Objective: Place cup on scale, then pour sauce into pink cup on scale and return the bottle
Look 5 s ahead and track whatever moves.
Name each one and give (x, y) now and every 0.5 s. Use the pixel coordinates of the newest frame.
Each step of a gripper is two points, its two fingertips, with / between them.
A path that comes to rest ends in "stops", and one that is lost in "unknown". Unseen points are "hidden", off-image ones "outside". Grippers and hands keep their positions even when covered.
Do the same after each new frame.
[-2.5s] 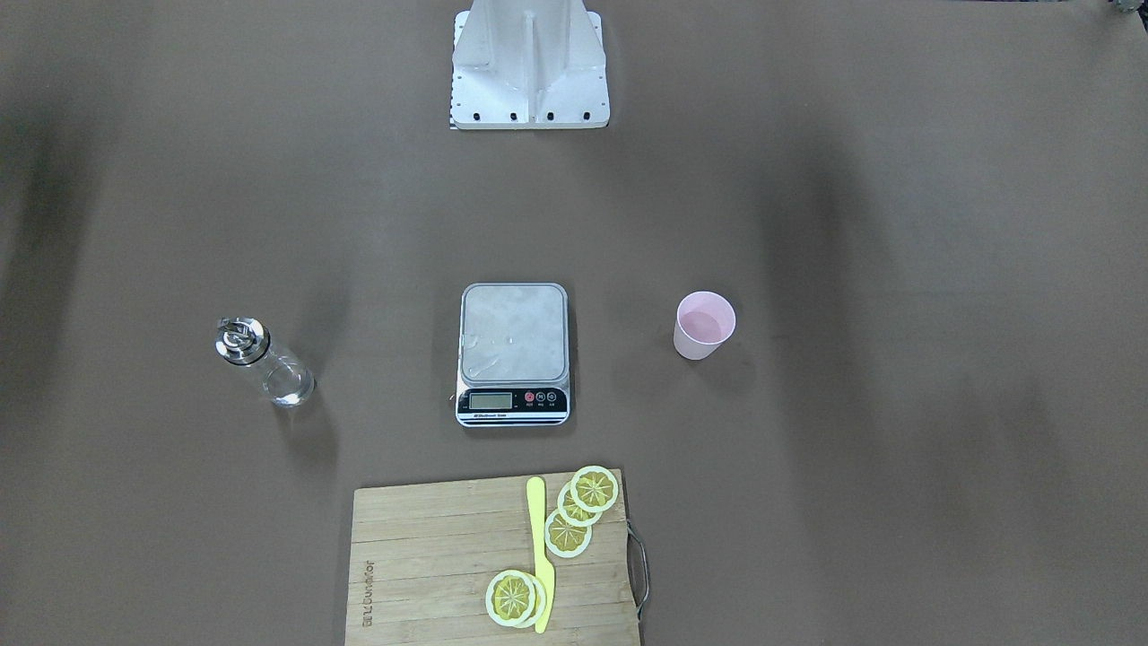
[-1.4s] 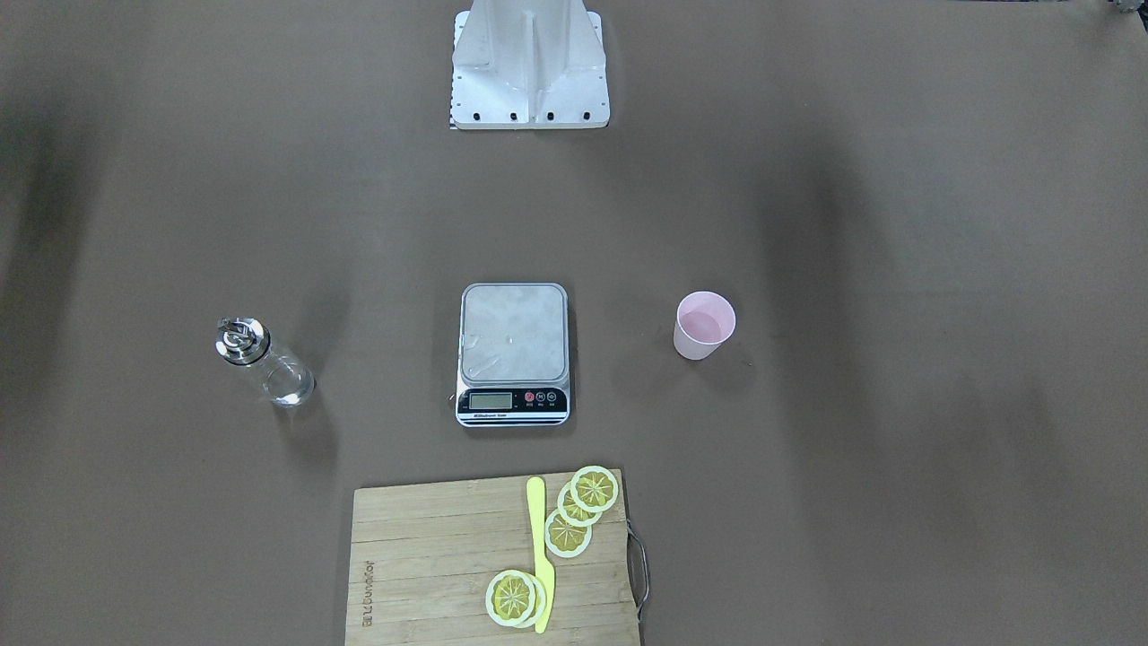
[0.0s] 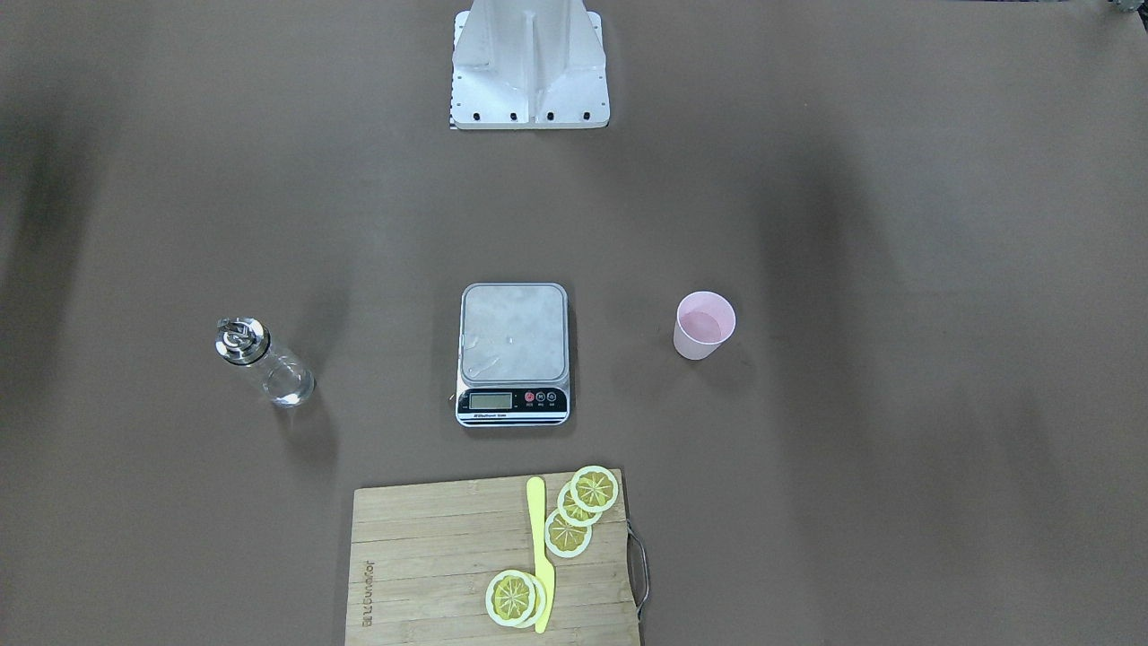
robot's left gripper: outside outside outside outside (1126, 280)/(1059, 284) (905, 281)/(843, 298) (798, 280)/(738, 293) (775, 291)/(716, 304) (764, 300)/(708, 311) (748, 313)/(706, 320) (740, 310)/(708, 314)

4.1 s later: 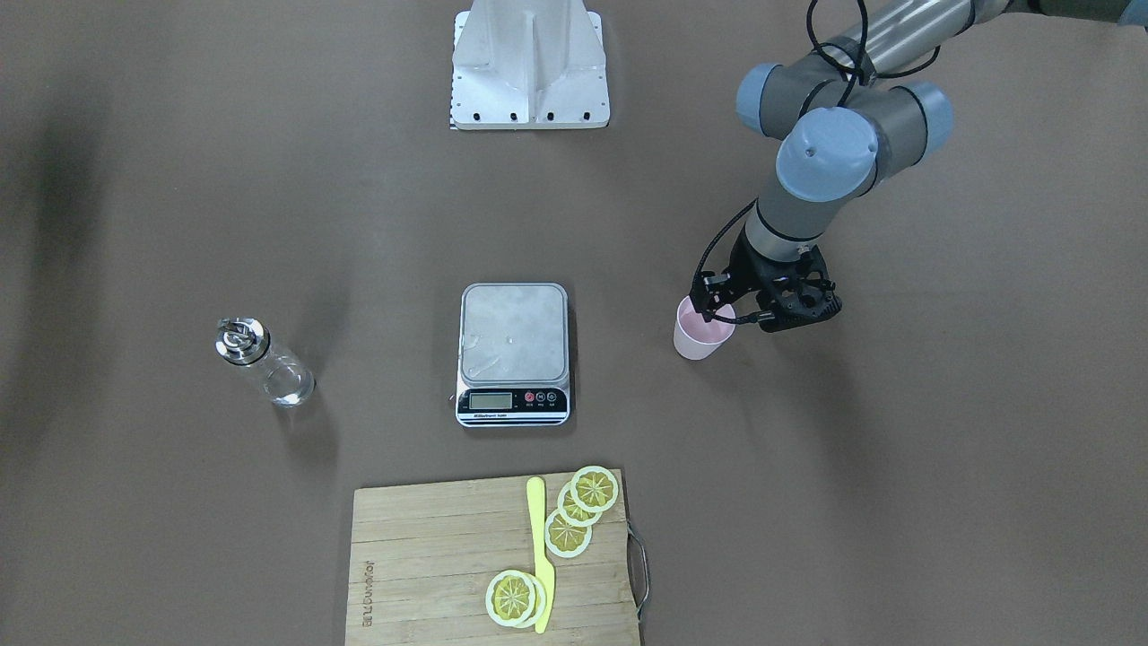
pink plastic cup: (703, 325) (703, 325) (703, 325) (702, 323) (660, 319) (602, 314) (544, 308) (524, 309) stops
robot's left gripper: (761, 302)/(706, 313) (743, 314)/(708, 320) (739, 309)/(710, 314) (732, 311)/(719, 313) (735, 303)/(734, 304) (686, 294)/(685, 294) (574, 293)/(573, 294) (543, 295)/(542, 295) (542, 293)/(541, 294) (545, 294)/(540, 296) (579, 271)/(521, 294)

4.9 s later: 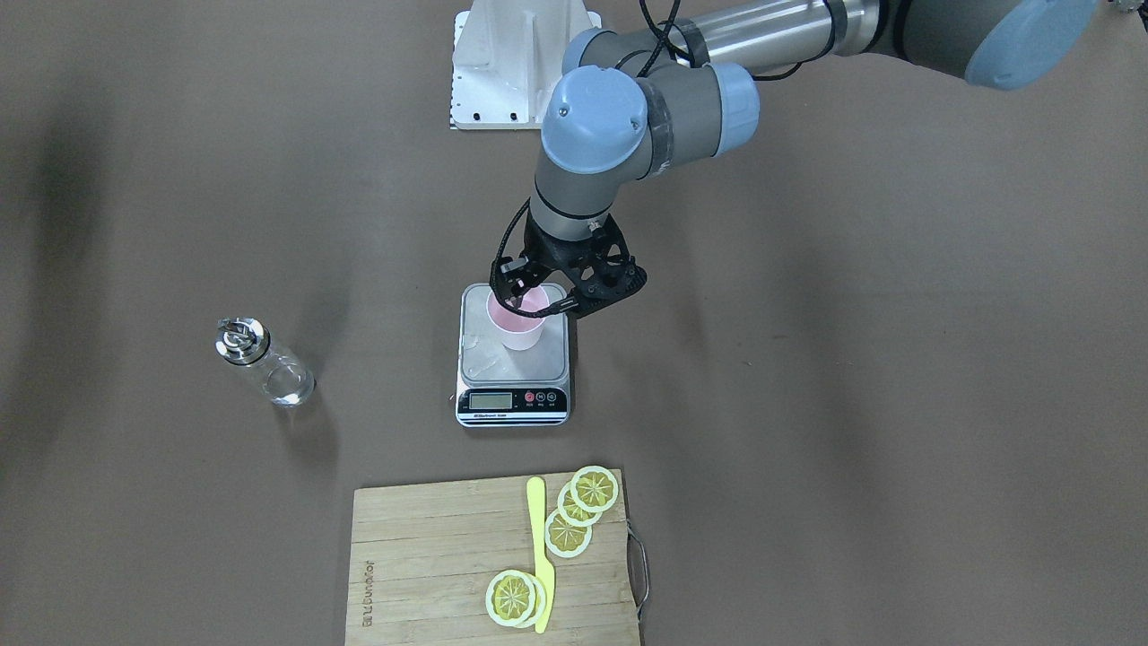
robot's left gripper: (571, 277)/(522, 297) (610, 262)/(549, 285) (643, 254)/(583, 275) (650, 255)/(589, 276) (663, 260)/(603, 281) (669, 266)/(609, 286) stops
robot's right gripper: outside outside (77, 200)/outside (230, 223)/(151, 243) (281, 241)/(207, 261) (278, 281)/(206, 302) (282, 306)/(215, 327) (294, 316)/(227, 335) (298, 325)/(229, 343) (295, 340)/(225, 357) (297, 353)/(228, 370)

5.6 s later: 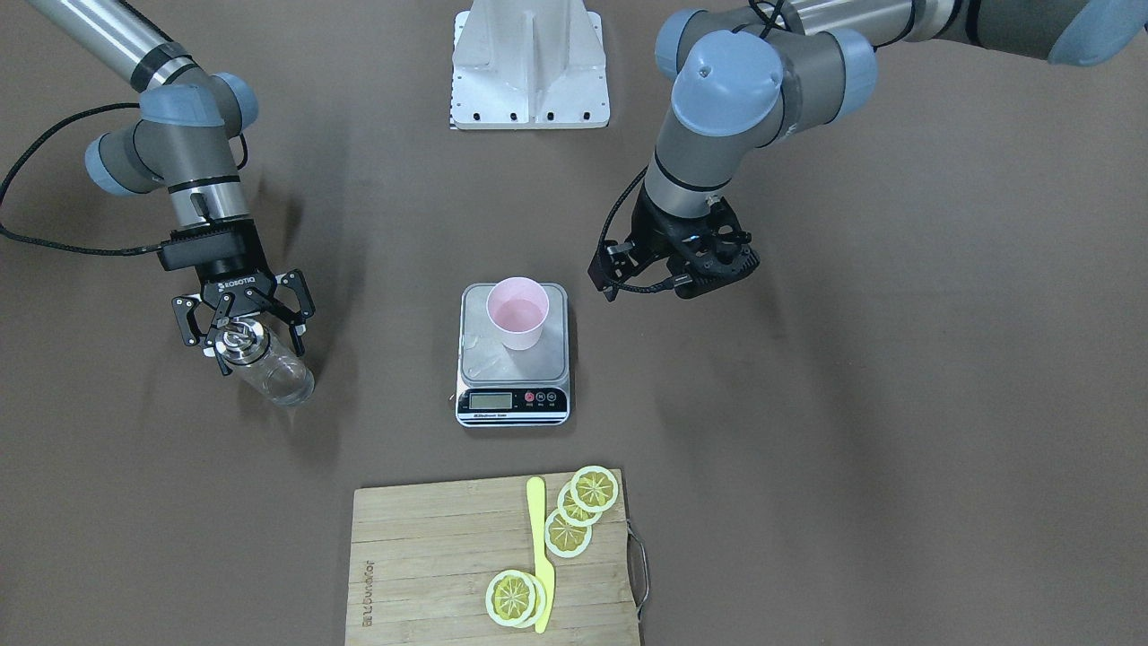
clear glass bottle with metal spout: (267, 364) (265, 366) (264, 368) (262, 373) (261, 379) (283, 367) (318, 346) (349, 328) (353, 325) stops
robot's left gripper: (671, 271)/(612, 292) (672, 273)/(613, 294) (672, 273)/(613, 294) (673, 272)/(612, 292) (703, 274)/(641, 289) (745, 276)/(682, 290) (756, 280)/(693, 293) (756, 281)/(693, 294) (759, 283)/(696, 295) (765, 286)/(702, 298) (810, 291)/(744, 296)
robot's right gripper: (298, 356)/(231, 373) (301, 361)/(235, 377) (294, 368)/(240, 381) (286, 382)/(233, 397) (276, 396)/(215, 409) (329, 371)/(267, 377) (369, 350)/(312, 350) (356, 343)/(309, 337) (349, 340)/(316, 332) (356, 338)/(333, 327) (354, 336)/(339, 325)

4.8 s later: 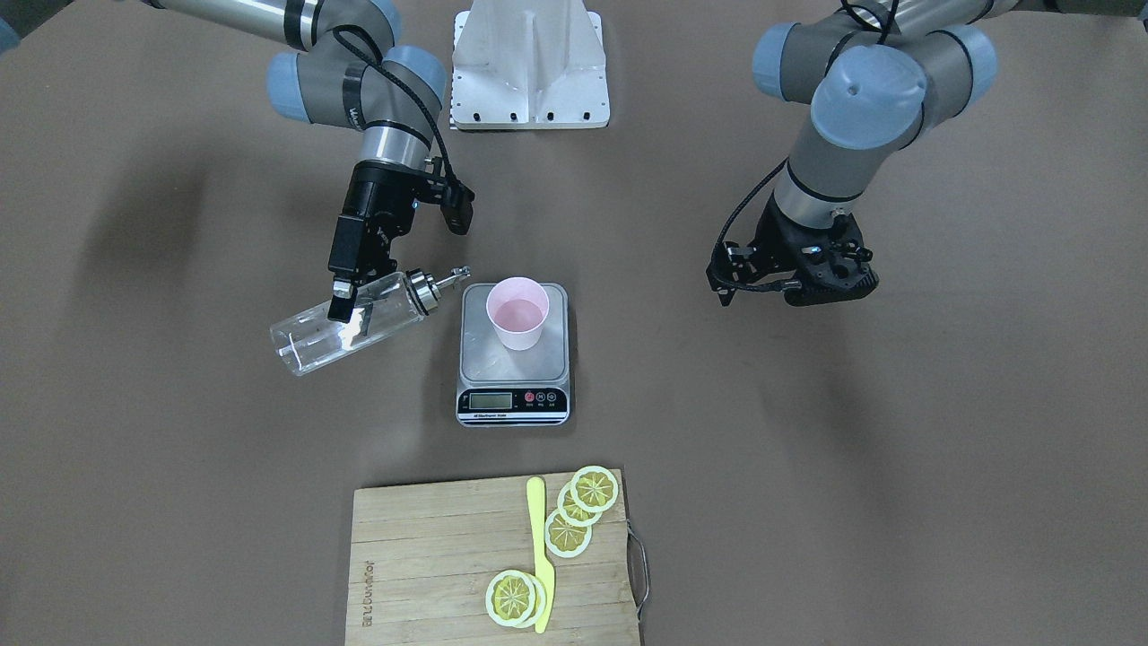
clear glass bottle with metal spout: (359, 321) (365, 324) (371, 326) (376, 328) (380, 327) (385, 327) (351, 324) (308, 321) (263, 322) (184, 374) (164, 383)
robot's left gripper: (790, 290)/(725, 298) (819, 291)/(753, 296) (821, 292)/(756, 297) (822, 293)/(756, 298) (822, 293)/(757, 298) (821, 292)/(756, 297) (820, 292)/(754, 296) (818, 290)/(752, 294) stops
robot's right gripper: (354, 337)/(336, 325) (363, 337)/(352, 325) (364, 344)/(361, 331) (362, 344)/(362, 331) (362, 342)/(364, 328) (377, 343)/(364, 328) (403, 337)/(368, 328) (366, 316)/(311, 316) (294, 337)/(232, 342) (220, 385)/(160, 393) (177, 401)/(123, 406)

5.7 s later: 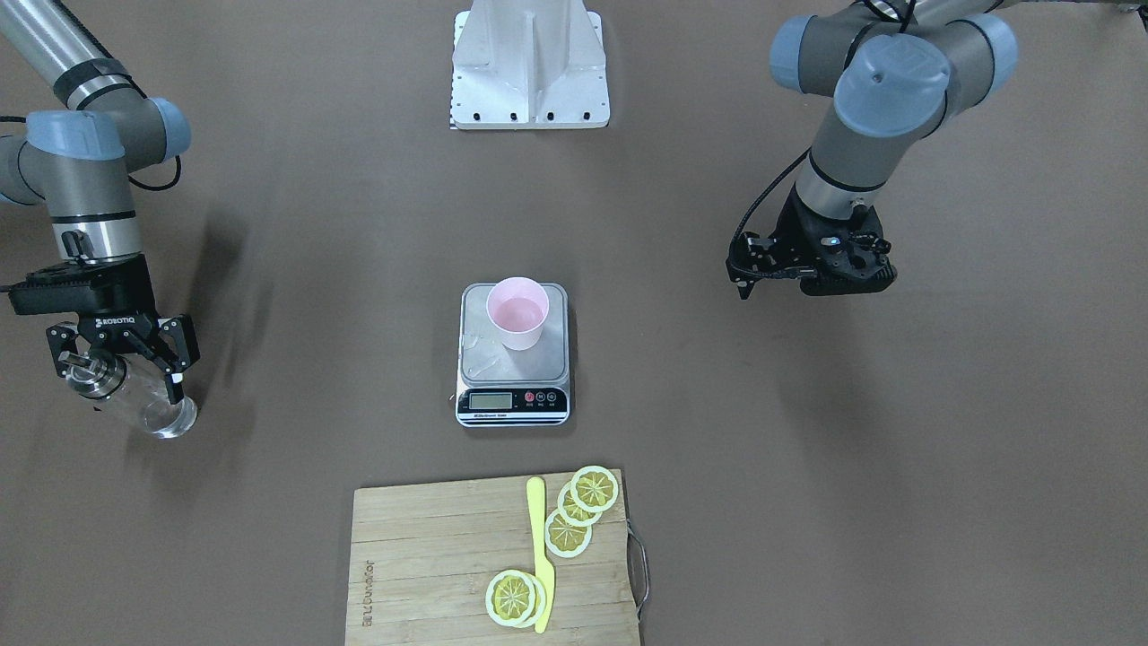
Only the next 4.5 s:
robot's left gripper: (812, 288)/(745, 292) (813, 289)/(746, 292) (829, 290)/(762, 294) (852, 284)/(785, 288) (863, 288)/(795, 294) (935, 304)/(864, 317) (1052, 313)/(975, 323) outside/(1110, 272) outside outside
robot's right gripper: (172, 401)/(107, 406) (162, 370)/(87, 374) (158, 291)/(87, 303) (28, 284)/outside outside outside outside outside outside outside

